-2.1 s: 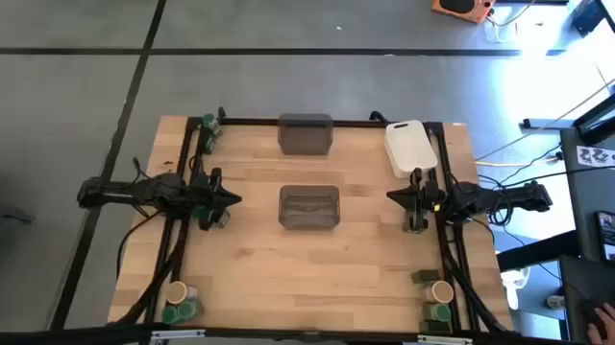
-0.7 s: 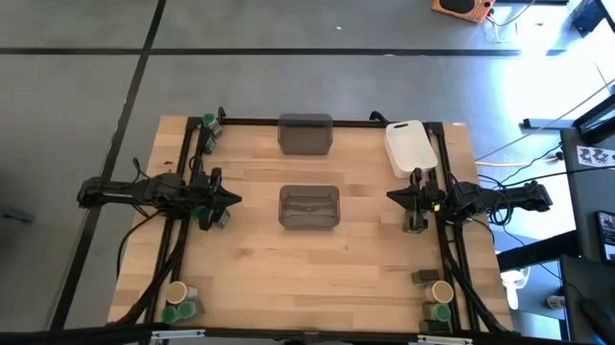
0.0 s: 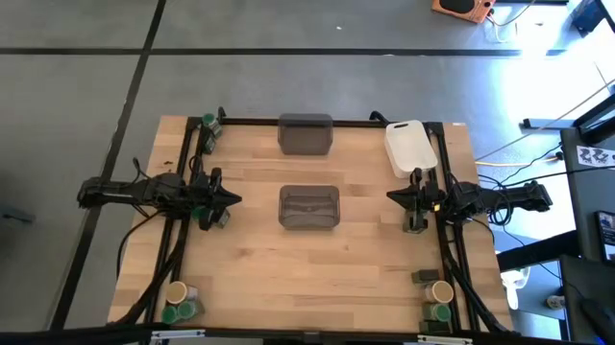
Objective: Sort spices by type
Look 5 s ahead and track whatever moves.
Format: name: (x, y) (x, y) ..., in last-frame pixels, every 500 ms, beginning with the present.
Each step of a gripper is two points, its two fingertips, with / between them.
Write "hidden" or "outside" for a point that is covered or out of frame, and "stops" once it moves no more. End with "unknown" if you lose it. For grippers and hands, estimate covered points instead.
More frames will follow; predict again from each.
robot's left gripper: (241, 199)/(241, 200) (241, 199)/(241, 200) (241, 199)/(241, 200) (241, 196)/(241, 197) (240, 189)/(240, 190) (233, 178)/(233, 178) (223, 176)/(223, 177) stops
robot's right gripper: (386, 195)/(386, 195) (386, 195)/(386, 195) (386, 195)/(386, 195) (386, 194)/(386, 194) (390, 181)/(390, 181) (393, 179)/(393, 179) (394, 173)/(394, 173) (405, 187)/(405, 187) (422, 196)/(422, 196) (419, 206)/(432, 196) (420, 212)/(433, 200)

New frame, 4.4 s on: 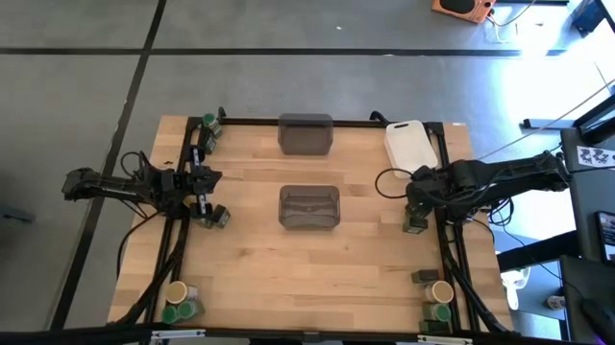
green-lidded spice jar: (416, 211) hidden hidden hidden hidden hidden hidden hidden (415, 202) hidden (397, 133)
robot's right gripper: (419, 205)/(430, 196) (420, 211)/(434, 199) (417, 215)/(430, 203) (419, 210)/(432, 198) (416, 212)/(429, 200) (415, 211)/(428, 200) (414, 213)/(423, 205) (407, 205)/(416, 197) (402, 173)/(412, 165) (402, 139)/(413, 131) (402, 133)/(413, 127)

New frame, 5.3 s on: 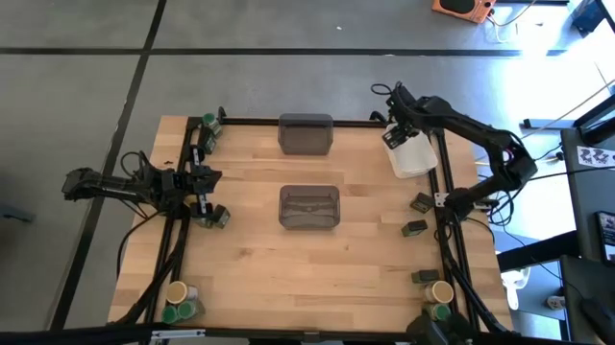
robot's left gripper: (222, 174)/(222, 175) (222, 174)/(222, 175) (223, 174)/(223, 175) (229, 172)/(230, 174) (246, 167)/(248, 183) (250, 160)/(253, 175) (234, 153)/(240, 167) (219, 151)/(224, 162) (222, 155)/(228, 165) (200, 149)/(206, 157) (192, 177)/(195, 182)
robot's right gripper: (399, 136)/(409, 129) (393, 135)/(403, 129) (397, 132)/(411, 123) (388, 127)/(401, 116) (361, 147)/(370, 131) (353, 150)/(361, 132) (353, 147)/(361, 129) (345, 152)/(352, 134) (338, 155)/(345, 137) stops

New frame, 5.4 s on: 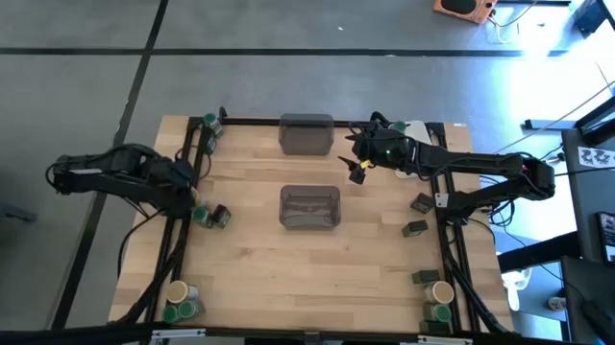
cream-lidded spice jar: (194, 198) hidden hidden (323, 168) (357, 164) hidden hidden hidden (385, 166) stops
robot's left gripper: (192, 193)/(193, 195) (195, 199)/(195, 199) (196, 196)/(196, 196) (208, 188)/(208, 188) (219, 181)/(219, 181) (252, 173)/(252, 173) (276, 172)/(276, 172) (280, 177)/(280, 177) stops
robot's right gripper: (338, 155)/(345, 138) (338, 155)/(345, 138) (338, 155)/(345, 138) (337, 156)/(344, 139) (337, 157)/(344, 140) (342, 158)/(350, 142) (356, 161)/(365, 146) (373, 154)/(386, 144) (375, 159)/(388, 150) (372, 167)/(384, 157) (371, 168)/(383, 159)

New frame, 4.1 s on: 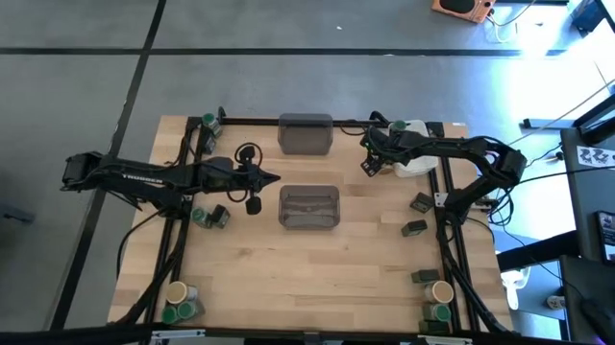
cream-lidded spice jar: (385, 166) (384, 166) (383, 166) (381, 167) (373, 169) (364, 171) (355, 173) (355, 174) (355, 174) (352, 170) (337, 168)
robot's right gripper: (374, 161)/(387, 151) (372, 168)/(384, 158) (372, 168)/(384, 158) (366, 169)/(377, 159) (356, 177)/(365, 166) (350, 185)/(358, 172) (347, 186)/(357, 171) (356, 190)/(365, 175) (358, 187)/(365, 175) (355, 181)/(362, 168) (341, 177)/(347, 163)

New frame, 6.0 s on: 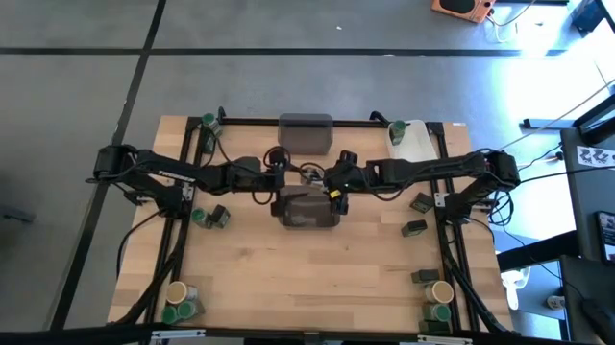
robot's right gripper: (324, 192)/(327, 176) (321, 197)/(324, 181) (319, 200)/(321, 183) (319, 201)/(321, 181) (339, 192)/(343, 171) (331, 173)/(338, 153) (322, 166)/(330, 146) (329, 171)/(337, 150) (322, 188)/(323, 165) (312, 192)/(310, 171) (311, 190)/(310, 172)

